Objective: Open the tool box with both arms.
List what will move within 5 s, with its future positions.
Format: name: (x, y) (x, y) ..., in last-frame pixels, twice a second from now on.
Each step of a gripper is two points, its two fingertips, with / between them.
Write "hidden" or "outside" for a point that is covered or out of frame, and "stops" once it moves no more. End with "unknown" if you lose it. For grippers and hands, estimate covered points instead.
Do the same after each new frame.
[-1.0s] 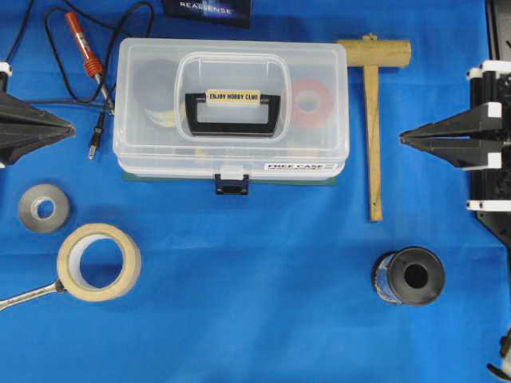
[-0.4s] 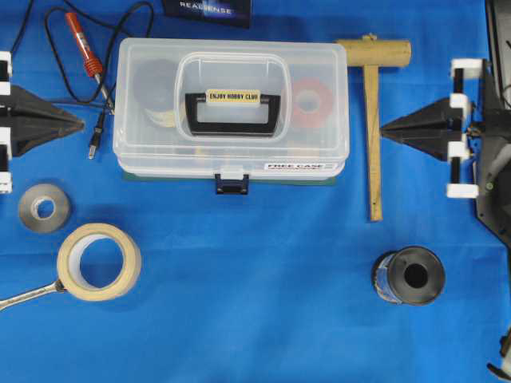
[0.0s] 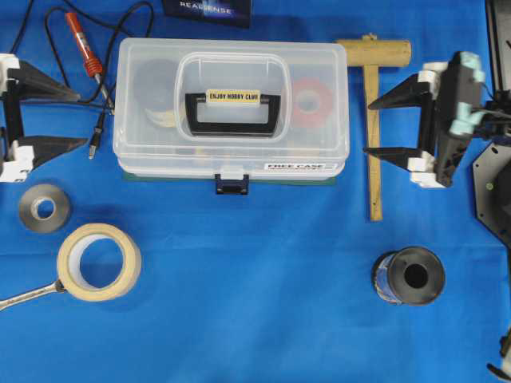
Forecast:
clear plastic toolbox lid: (232, 102) (232, 102) (232, 102) (232, 99) (232, 88) (232, 76) (234, 40) (236, 14) (237, 10) stops
robot's left gripper: (77, 92)/(87, 146) (100, 84)/(112, 135) (112, 87)/(124, 136) (114, 82)/(127, 132) (110, 66)/(125, 116) (98, 42)/(117, 92) outside/(117, 33) outside outside outside outside
robot's right gripper: (367, 154)/(376, 103) (350, 145)/(362, 96) (343, 143)/(355, 95) (343, 137)/(356, 87) (350, 117)/(365, 67) (350, 104)/(367, 54) (355, 46)/outside (353, 9)/outside outside outside outside

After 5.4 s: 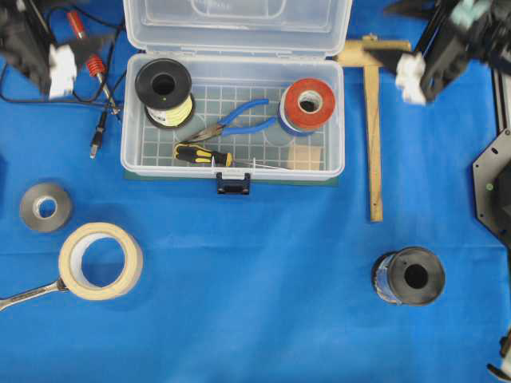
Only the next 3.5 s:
robot's left gripper: outside/(118, 41) (106, 79)/(113, 137) (77, 97)/(79, 155) (55, 122)/(52, 178) stops
robot's right gripper: (362, 53)/(390, 9) (345, 166)/(351, 112) (381, 167)/(386, 110) (405, 176)/(409, 122) stops

